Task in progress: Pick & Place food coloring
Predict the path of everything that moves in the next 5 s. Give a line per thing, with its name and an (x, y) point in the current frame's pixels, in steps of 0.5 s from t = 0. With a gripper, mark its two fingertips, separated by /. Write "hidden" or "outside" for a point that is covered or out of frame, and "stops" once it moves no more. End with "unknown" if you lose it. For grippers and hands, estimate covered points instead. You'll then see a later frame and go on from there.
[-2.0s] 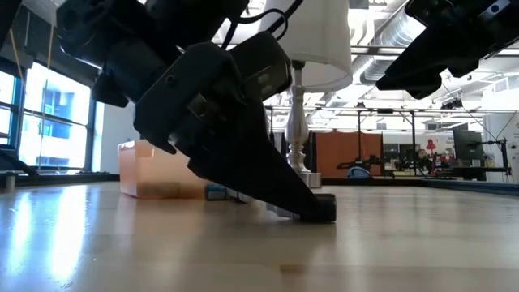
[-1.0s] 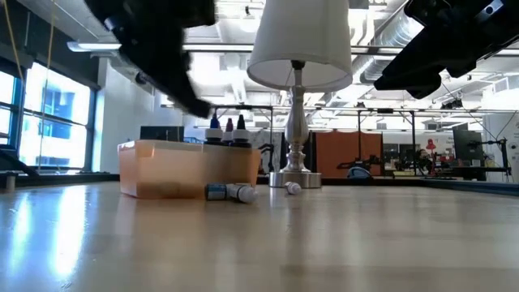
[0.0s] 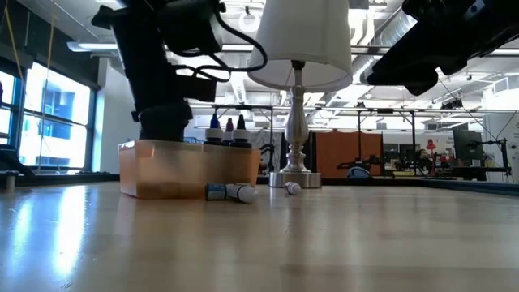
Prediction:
small dark food coloring bottle with white cap: (165, 178) (157, 188) stops
small white-capped food coloring bottle: (292, 188) (292, 188) (292, 188) (292, 188) (292, 188) (295, 188) (294, 150) (230, 88) (180, 135) (174, 187) (172, 189)
robot's left gripper: (175, 165)/(176, 168) (171, 168)/(172, 173) (175, 123)/(179, 125) (175, 47)/(178, 43) (166, 40)/(168, 34) (165, 40)/(167, 35) (165, 40)/(168, 34) (171, 36)/(174, 29) (172, 34)/(175, 27) (171, 34)/(173, 26) (167, 33)/(169, 24)
robot's right gripper: (371, 70)/(367, 77) (370, 69)/(365, 76) (327, 109)/(330, 113) (270, 151)/(278, 152) (283, 176)/(292, 175) (290, 199)/(295, 197) (274, 155)/(278, 156) (210, 81)/(214, 84) (165, 127)/(171, 127) (150, 129)/(164, 127) (200, 116)/(212, 114)

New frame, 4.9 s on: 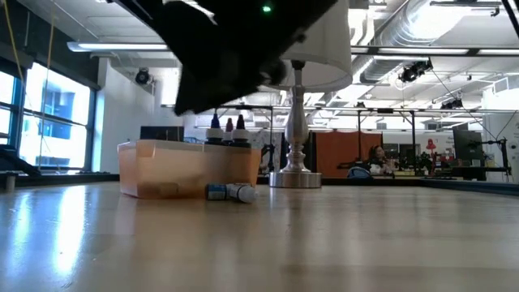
small white-capped food coloring bottle: (242, 193) (249, 193) (251, 192) (203, 118) (186, 169) (185, 188) stops
robot's left gripper: (168, 32)/(170, 24) (171, 30)/(173, 21) (171, 30)/(173, 21) (172, 30)/(173, 21) (171, 30)/(173, 21) (183, 43)/(186, 32) (239, 98)/(245, 88) (238, 149)/(244, 140) (227, 178)/(232, 180) (222, 142)/(226, 146) (241, 125)/(243, 128)
robot's right gripper: (178, 107)/(192, 105) (231, 179)/(243, 175) (241, 202)/(245, 200) (185, 93)/(191, 94) (179, 128)/(188, 128) (262, 78)/(266, 80) (353, 97)/(353, 98) (358, 80)/(359, 85) (353, 73)/(354, 78) stops

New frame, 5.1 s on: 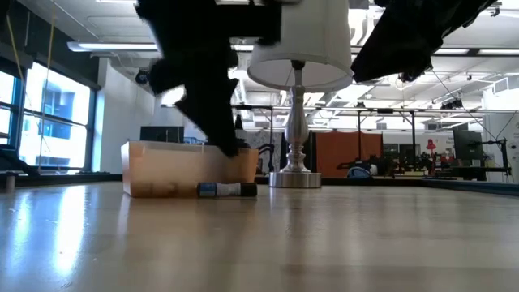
small blue-label food coloring bottle: (217, 190) (217, 190) (217, 190) (211, 176) (202, 155) (193, 134) (171, 133) (150, 144) (151, 163) (152, 180) (152, 180)
robot's left gripper: (237, 142)/(238, 146) (234, 172)/(234, 181) (221, 168)/(219, 181) (212, 180)/(209, 194) (210, 197)/(209, 201) (193, 166)/(193, 170) (178, 105)/(178, 108) (140, 148)/(137, 156) (147, 111)/(145, 120) (139, 63)/(141, 66) (126, 73)/(127, 77)
robot's right gripper: (352, 69)/(353, 76) (352, 69)/(353, 76) (352, 69)/(353, 76) (351, 69)/(353, 75) (351, 69)/(353, 75) (351, 69)/(353, 76) (356, 76)/(356, 83) (345, 75)/(342, 82) (281, 146)/(282, 146) (245, 172)/(249, 170) (242, 197)/(245, 195)

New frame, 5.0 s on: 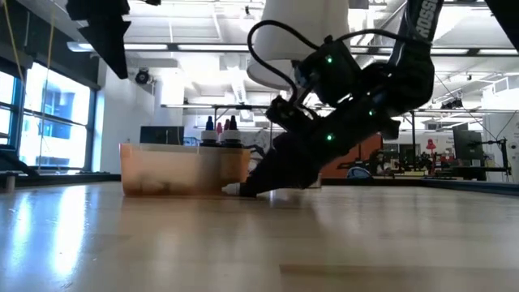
small black food coloring bottle with white cap: (240, 190) (237, 189) (186, 124) (196, 150) (207, 176) (211, 187) stops
robot's left gripper: (126, 72)/(127, 76) (128, 73)/(130, 77) (130, 73)/(133, 76) (128, 73)/(131, 77) (94, 48)/(94, 46) (105, 37)/(89, 21) (125, 49)/(114, 38) (136, 89)/(130, 83) (134, 91)/(125, 84) stops
robot's right gripper: (243, 196)/(246, 194) (235, 191)/(236, 191) (184, 123)/(188, 121) (179, 120)/(188, 115) (307, 39)/(307, 38) (377, 41)/(372, 45) (415, 29)/(409, 34) stops

